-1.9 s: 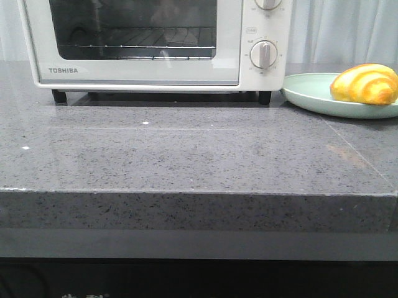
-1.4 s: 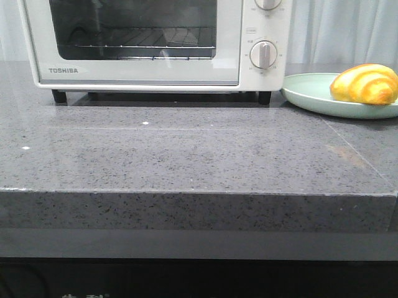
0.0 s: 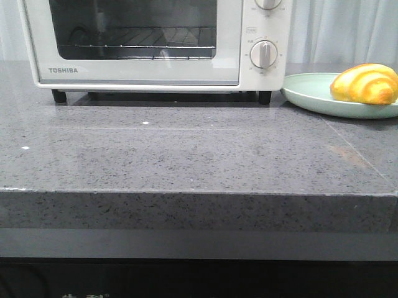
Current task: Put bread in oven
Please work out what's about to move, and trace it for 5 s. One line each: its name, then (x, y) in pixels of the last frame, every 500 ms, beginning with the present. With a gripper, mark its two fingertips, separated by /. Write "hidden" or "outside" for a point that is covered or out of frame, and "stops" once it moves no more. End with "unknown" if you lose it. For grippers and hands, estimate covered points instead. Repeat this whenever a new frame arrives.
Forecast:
white oven door with glass window: (135, 39) (135, 39) (135, 39) (134, 39) (131, 43) (131, 62) (129, 94) (126, 109) stops
robot's left gripper: outside outside outside outside outside (52, 102)/(52, 102) (6, 14)/(6, 14) outside outside stops
robot's right gripper: outside outside outside outside outside outside outside outside outside (383, 31)/outside (359, 58)/(397, 86)

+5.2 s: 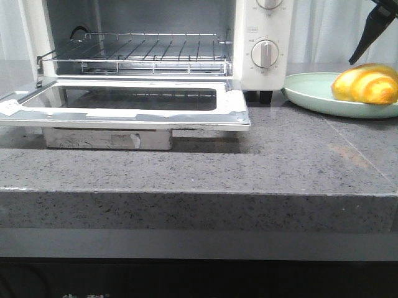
yellow croissant bread: (365, 84) (362, 74) (350, 65) (279, 49) (144, 12) (151, 23) (152, 27) (154, 32) (156, 37) stops
robot's right gripper: (358, 63)/(397, 91) (358, 67)/(380, 84) (364, 44)/(388, 63) (271, 25)/(298, 54) outside/(172, 11) (157, 1)/(175, 26) (158, 13)/(183, 45) outside/(182, 33) outside/(198, 34) outside outside

